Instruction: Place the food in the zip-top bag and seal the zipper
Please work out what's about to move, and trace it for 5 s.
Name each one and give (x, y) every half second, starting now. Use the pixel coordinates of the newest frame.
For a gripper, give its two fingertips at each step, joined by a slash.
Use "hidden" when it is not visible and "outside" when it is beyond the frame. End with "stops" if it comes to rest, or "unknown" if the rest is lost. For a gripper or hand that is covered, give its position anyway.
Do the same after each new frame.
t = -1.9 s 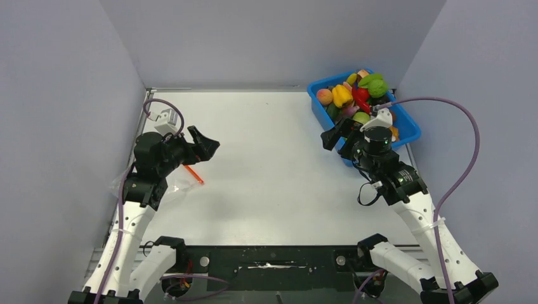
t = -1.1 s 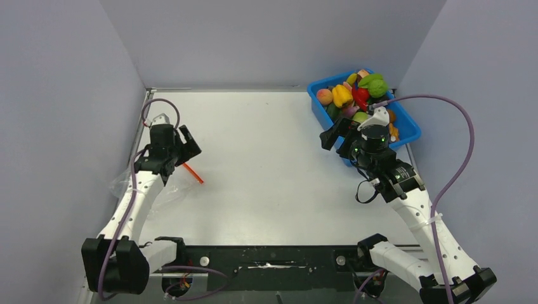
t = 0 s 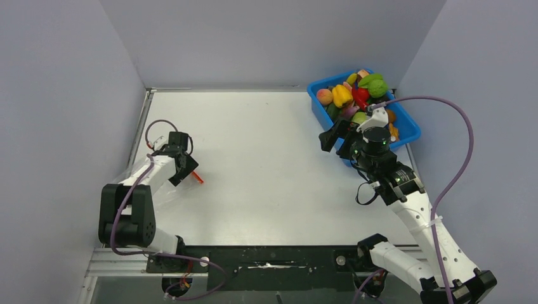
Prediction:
clear zip-top bag with orange zipper: (157, 181) (162, 181) (169, 181) (196, 174) (220, 166) (230, 164) (233, 164) (234, 163) (245, 157) (278, 143) (290, 143)
robot's left gripper: (180, 180)/(190, 171) (189, 180)/(192, 177) (195, 177)/(195, 177) (222, 174)/(222, 174) (244, 166)/(244, 166) (250, 171)/(250, 171) (250, 170)/(250, 170) (250, 170)/(250, 170) (243, 171)/(256, 166) (238, 159)/(254, 156) (239, 154)/(255, 153)
robot's right gripper: (322, 135)/(345, 141) (321, 137)/(344, 142) (321, 137)/(344, 143) (319, 140)/(341, 146) (298, 148)/(314, 155) (274, 156)/(281, 161) (263, 161)/(269, 168) (260, 164)/(261, 165) (269, 158)/(269, 158) (294, 137)/(294, 137) (289, 136)/(289, 136)

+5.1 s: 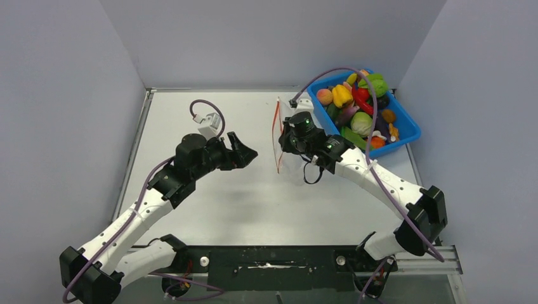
clear zip-top bag with orange zipper: (291, 144) (277, 149) (272, 152) (269, 152) (261, 149) (249, 145) (239, 147) (233, 154) (227, 156) (230, 158) (235, 170)
robot's left gripper: (241, 154)/(256, 153) (239, 150)/(250, 147) (244, 147)/(253, 144) (248, 149)/(255, 147) (244, 145)/(244, 145) (226, 142)/(226, 142) (212, 135)/(212, 135) (213, 146)/(213, 146) (217, 147)/(217, 147) (223, 151)/(223, 151) (226, 159)/(226, 159)
robot's right gripper: (281, 141)/(281, 141) (267, 149)/(267, 149) (262, 152)/(262, 152) (260, 153)/(260, 153) (265, 152)/(265, 152) (282, 140)/(282, 140) (268, 149)/(269, 149) (255, 154)/(263, 153) (260, 148)/(273, 147) (317, 125)/(332, 126) (353, 126)/(374, 130)

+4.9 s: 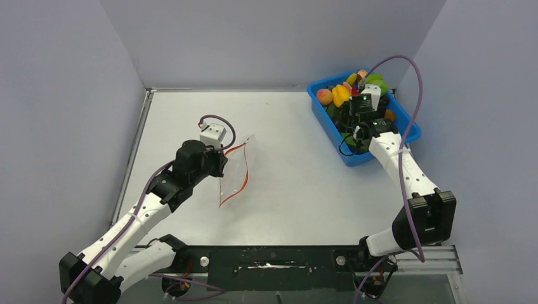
clear zip-top bag with orange zipper: (235, 170) (234, 169) (230, 167) (229, 166) (227, 165) (230, 165) (234, 162) (239, 160) stops
pale green cabbage: hidden (362, 124) (362, 124) (362, 124) (362, 124) (358, 123) (334, 125) (294, 139) (262, 153) (254, 154) (256, 156)
robot's left gripper: (226, 158)/(226, 158) (226, 159)/(226, 159) (225, 159)/(225, 159) (224, 158)/(224, 158) (223, 159)/(223, 159) (223, 157)/(223, 157) (228, 155)/(228, 155) (236, 152)/(236, 152) (239, 153)/(239, 153) stops
robot's right gripper: (350, 127)/(370, 130) (358, 123)/(381, 126) (353, 123)/(376, 123) (355, 124)/(372, 124) (357, 123)/(372, 122) (360, 121)/(375, 123) (330, 126)/(347, 126) (291, 143)/(304, 141) (258, 156)/(267, 154) (253, 156)/(262, 155) (255, 158)/(265, 159)

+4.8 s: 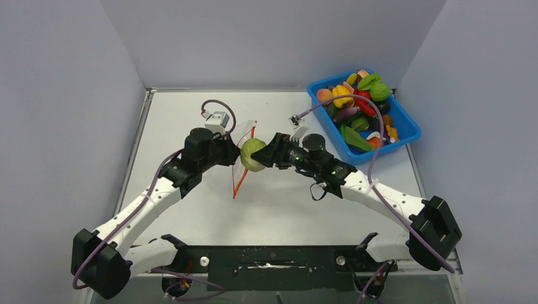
pale green cabbage: (255, 155) (257, 158) (251, 153) (246, 149) (252, 153) (254, 154) (252, 153) (255, 153) (256, 154) (252, 156) (242, 163)
robot's left gripper: (240, 150)/(240, 150) (241, 149)/(241, 149) (241, 151)/(241, 151) (239, 150)/(239, 150) (237, 145)/(237, 145) (242, 143)/(242, 143) (242, 142)/(242, 142) (247, 144)/(247, 144) (246, 143)/(246, 143) (251, 143)/(251, 143) (246, 139)/(246, 139)
robot's right gripper: (254, 156)/(263, 156) (255, 158)/(265, 159) (255, 153)/(262, 153) (248, 150)/(253, 151) (252, 152)/(260, 155) (253, 156)/(262, 159) (251, 153)/(260, 157) (254, 153)/(264, 158) (254, 154)/(262, 158) (249, 149)/(262, 157) (255, 144)/(266, 151)

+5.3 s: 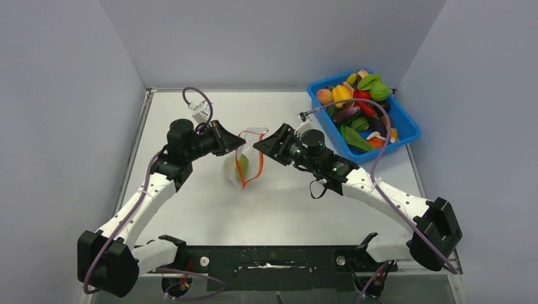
clear zip-top bag with orange zipper: (243, 159) (243, 157) (244, 156) (235, 157) (226, 158) (232, 161) (231, 162) (231, 165) stops
pale green cabbage: (236, 167) (238, 164) (240, 161) (229, 165) (217, 169) (218, 171) stops
robot's left gripper: (245, 140)/(245, 140) (243, 138)/(243, 138) (242, 140)/(242, 140) (225, 133)/(225, 133) (221, 139)/(221, 139) (233, 147)/(233, 147) (237, 150)/(237, 150) (237, 154)/(237, 154) stops
robot's right gripper: (256, 146)/(262, 150) (265, 149)/(274, 150) (256, 158)/(264, 158) (248, 145)/(248, 145) (249, 156)/(249, 156) (261, 156)/(269, 155) (298, 128)/(311, 129) (349, 117)/(361, 120) (367, 116)/(383, 114) (372, 115)/(385, 111) (369, 121)/(374, 119)

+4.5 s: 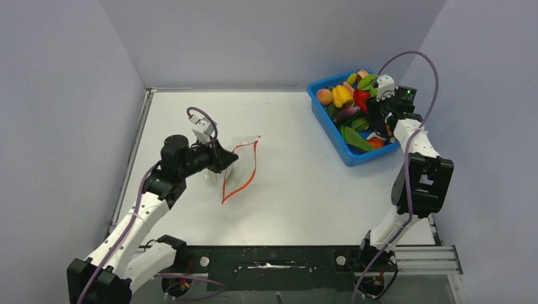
red chili pepper: (364, 106) (362, 105) (359, 103) (349, 100) (327, 108) (288, 135) (269, 156) (257, 175) (255, 165) (251, 158) (248, 154)
robot's right gripper: (371, 115)/(384, 111) (370, 120)/(374, 119) (370, 120)/(371, 120) (359, 120)/(359, 119) (335, 127)/(335, 127) (301, 155)/(302, 154) (280, 185)/(280, 184) (276, 193)/(276, 192) (271, 181)/(272, 181) (264, 174)/(265, 174) (256, 167)/(257, 167)

